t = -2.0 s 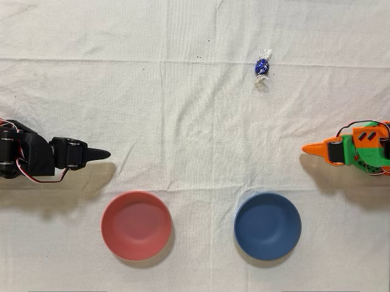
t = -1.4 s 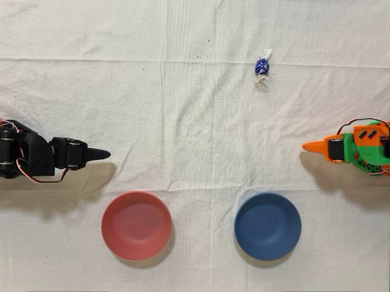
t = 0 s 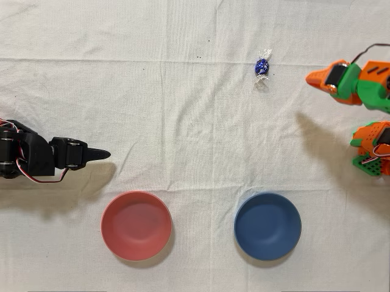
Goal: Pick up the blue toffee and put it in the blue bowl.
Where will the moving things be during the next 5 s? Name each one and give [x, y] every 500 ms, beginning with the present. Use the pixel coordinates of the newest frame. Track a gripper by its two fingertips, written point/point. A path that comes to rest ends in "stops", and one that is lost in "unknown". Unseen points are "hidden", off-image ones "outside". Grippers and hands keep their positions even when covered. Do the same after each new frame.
gripper: [298, 72]/[298, 72] [289, 58]/[289, 58] [279, 51]/[279, 52] [271, 56]/[277, 61] [271, 57]/[284, 66] [264, 63]/[279, 72] [259, 67]/[275, 75] [256, 67]/[272, 75] [250, 66]/[263, 72] [250, 65]/[258, 69] [254, 67]/[262, 70]

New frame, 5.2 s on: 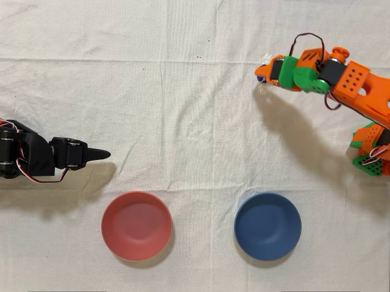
blue wrapped toffee: [263, 74] [258, 129] [253, 184] [267, 225] [268, 228] [265, 228] [261, 233] [253, 235] stops
gripper: [254, 72]/[262, 75] [243, 106]/[250, 105] [247, 191]/[252, 184] [267, 237]/[272, 228] [262, 237]/[267, 229] [261, 240]/[267, 232] [266, 244]/[280, 224] [265, 234]/[280, 211] [269, 196]/[275, 189] [287, 161]/[287, 161] [296, 157]/[296, 157]

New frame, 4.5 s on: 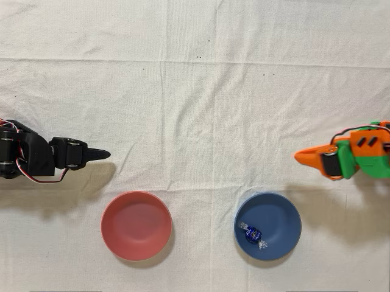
gripper: [287, 161]/[287, 161] [296, 157]/[296, 157] [293, 153]/[293, 152] [293, 148]/[293, 148] [294, 150]/[294, 150] [297, 149]/[297, 149] stops

